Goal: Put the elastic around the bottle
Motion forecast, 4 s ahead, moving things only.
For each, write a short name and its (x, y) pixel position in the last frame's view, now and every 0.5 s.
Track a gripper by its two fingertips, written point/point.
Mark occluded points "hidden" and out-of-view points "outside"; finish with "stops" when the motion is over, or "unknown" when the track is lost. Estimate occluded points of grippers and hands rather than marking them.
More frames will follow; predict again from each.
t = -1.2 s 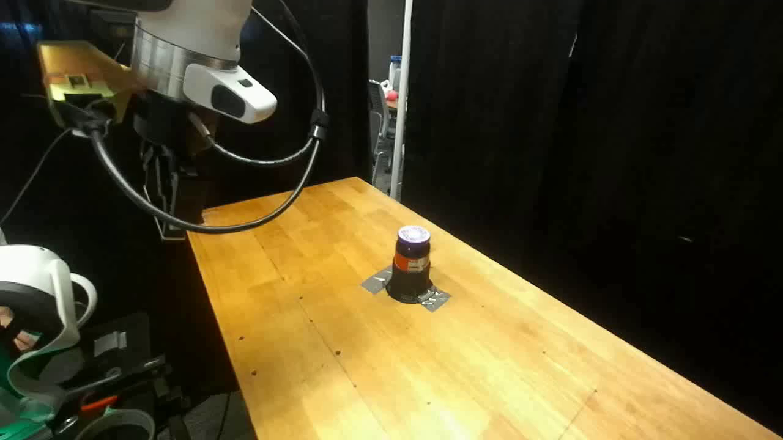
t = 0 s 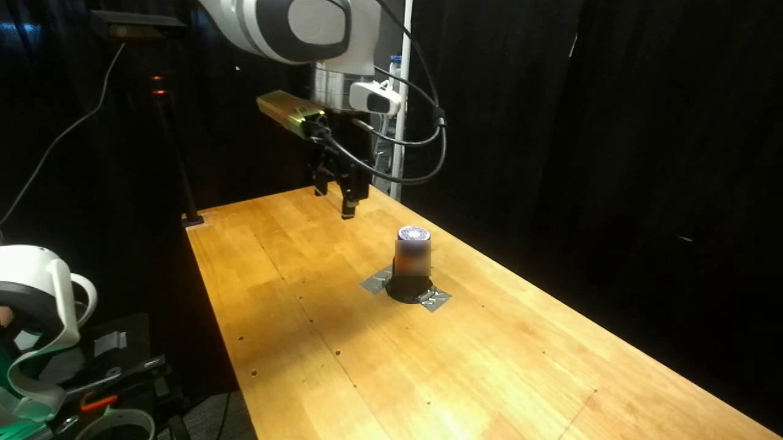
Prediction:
thin elastic band: (334, 203) (402, 216) (421, 227) (425, 236) (423, 242) (415, 245) (406, 252) stops
gripper: (348, 217)/(322, 195) (418, 227)/(389, 209) (437, 238)/(409, 221) (442, 247)/(413, 229) (438, 254)/(410, 235) (431, 256)/(403, 236) (417, 267)/(391, 243) (411, 275)/(392, 255) (406, 252)/(401, 248)

